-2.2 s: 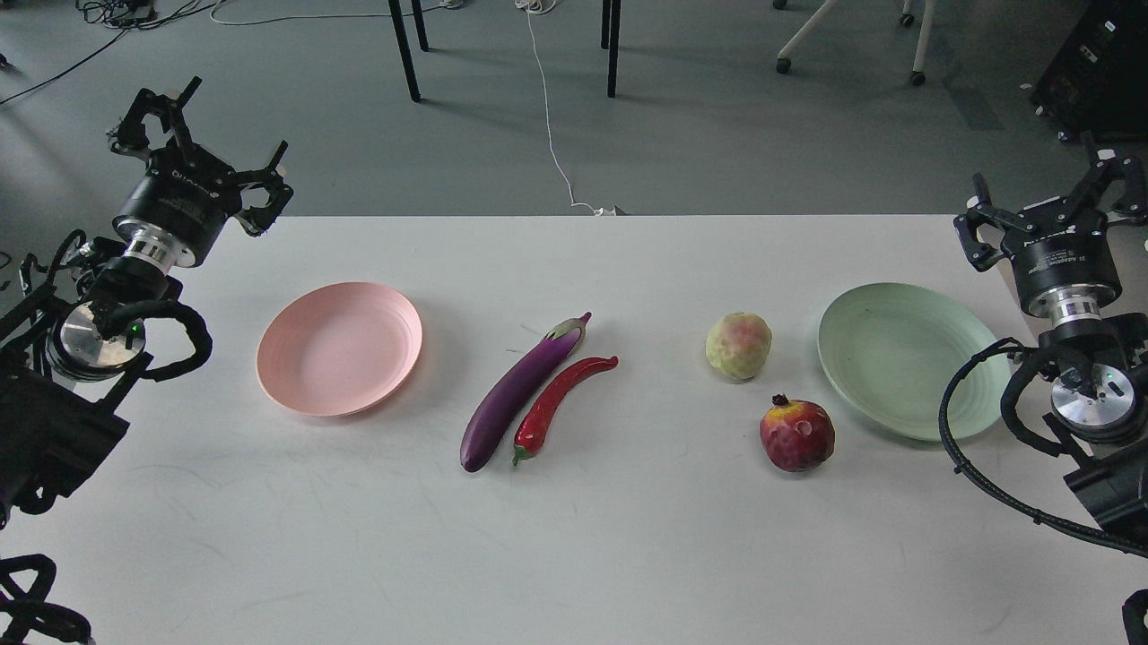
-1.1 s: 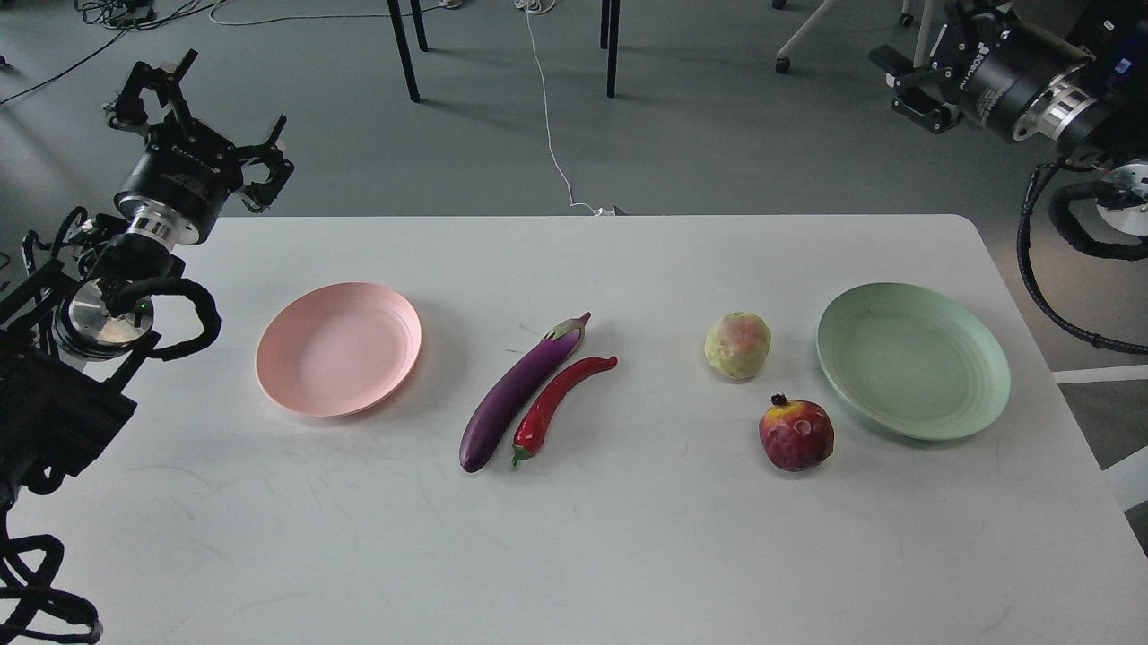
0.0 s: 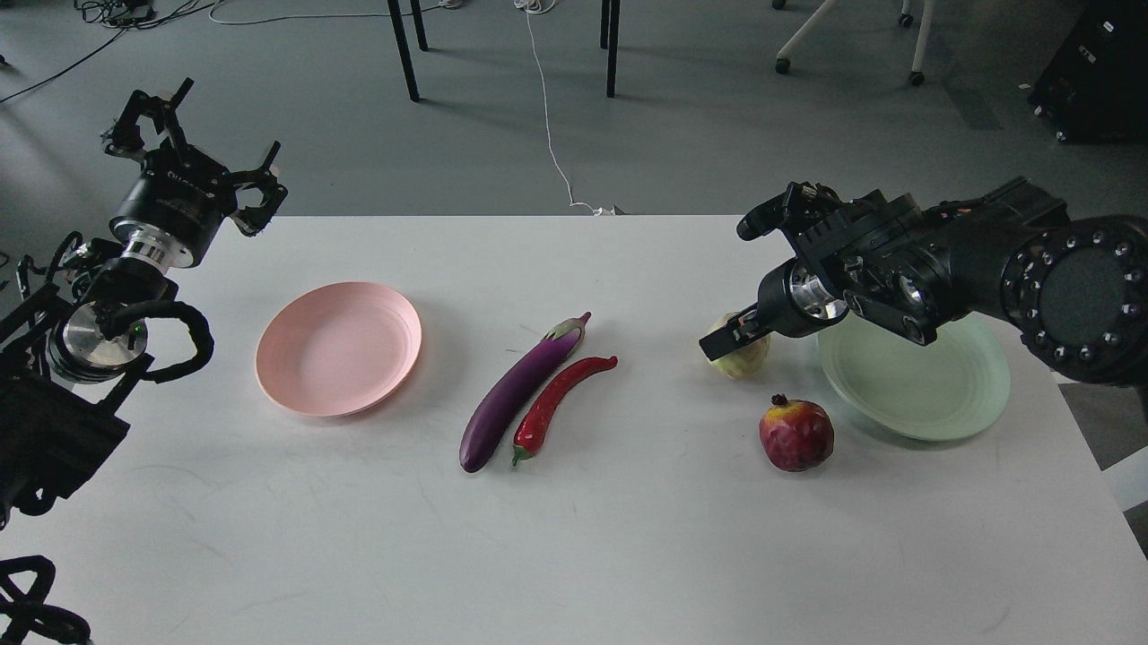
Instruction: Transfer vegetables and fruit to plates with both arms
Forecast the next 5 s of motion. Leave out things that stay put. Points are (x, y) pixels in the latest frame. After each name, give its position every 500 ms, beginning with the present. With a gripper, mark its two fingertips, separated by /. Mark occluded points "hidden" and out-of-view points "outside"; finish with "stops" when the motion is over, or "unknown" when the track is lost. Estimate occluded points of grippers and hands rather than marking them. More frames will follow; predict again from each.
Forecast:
green-pink peach: (737, 346) (750, 323) (845, 302) (907, 332) (945, 351) stops
red pomegranate: (796, 434) (796, 434) (796, 434) (796, 434) (796, 434) (796, 434) (796, 434) (826, 382) (859, 325) (868, 356) (868, 362)
robot's left gripper: (185, 82)/(267, 137) (188, 85)/(270, 140) (183, 81)/(266, 136) (187, 84)/(269, 139) (191, 85)/(273, 140) (174, 85)/(257, 141) (168, 88)/(251, 143) (167, 88)/(250, 143) (175, 90)/(258, 146) (177, 89)/(258, 144) (173, 60)/(257, 119)
robot's right gripper: (706, 348)/(757, 321) (729, 326)/(767, 308) (923, 326)/(971, 311) (931, 343)/(995, 322) (822, 267)/(881, 248) (743, 372)/(790, 334) (769, 437)/(812, 401) (777, 422)/(806, 397) (849, 346)/(887, 325) (854, 374)/(909, 346) (794, 264)/(850, 249)

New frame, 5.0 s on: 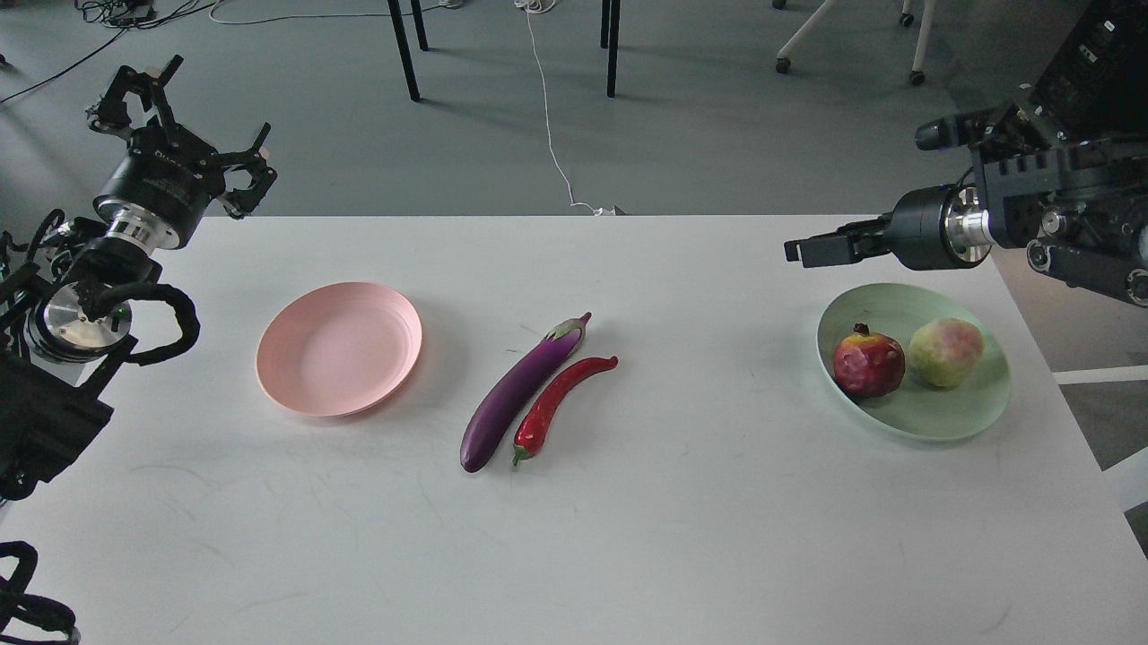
purple eggplant: (518, 389) (518, 389) (518, 389) (518, 389) (518, 389) (518, 389) (508, 386) (486, 367) (410, 333) (335, 345) (328, 346)
robot's left gripper: (173, 59)/(257, 118) (243, 22)/(304, 102) (431, 112)/(414, 173) (546, 323)/(492, 293) (567, 377)/(523, 336) (549, 360)/(528, 341) (542, 377)/(520, 358) (518, 365)/(507, 356) (407, 303)/(392, 294) (374, 332)/(332, 312) (542, 288)/(502, 256)
robot's right gripper: (790, 257)/(846, 243) (761, 36)/(788, 77) outside/(881, 76) (1029, 138)/(940, 189) (1055, 177)/(962, 221) (1061, 179)/(967, 224) (1064, 182)/(970, 226) (1055, 182)/(962, 226) (1059, 176)/(965, 221) (1048, 177)/(956, 221) (1047, 178)/(955, 221)

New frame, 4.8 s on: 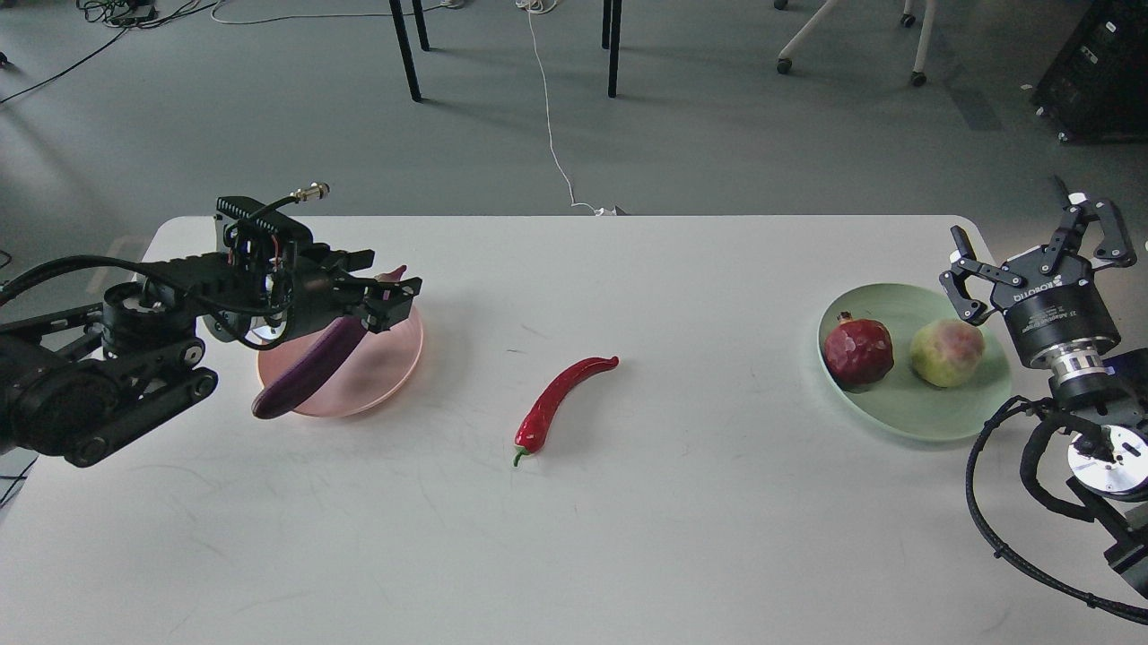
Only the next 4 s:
red chili pepper: (554, 401) (554, 401) (554, 401) (527, 385) (476, 353) (418, 336) (401, 353) (391, 368) (391, 364)
robot's left gripper: (451, 269)/(409, 243) (578, 377)/(547, 340) (569, 402)/(538, 367) (557, 407)/(544, 392) (465, 349)/(451, 334) (401, 335)/(376, 313) (418, 292)/(361, 257) (377, 37)/(374, 108) (271, 53)/(335, 120)
robot's right gripper: (1051, 180)/(958, 224) (1061, 179)/(968, 223) (1057, 172)/(963, 216) (1057, 170)/(963, 215) (1075, 170)/(980, 214) (1073, 165)/(978, 211) (1086, 167)/(990, 212) (1132, 124)/(1028, 170) (1103, 127)/(1006, 173)

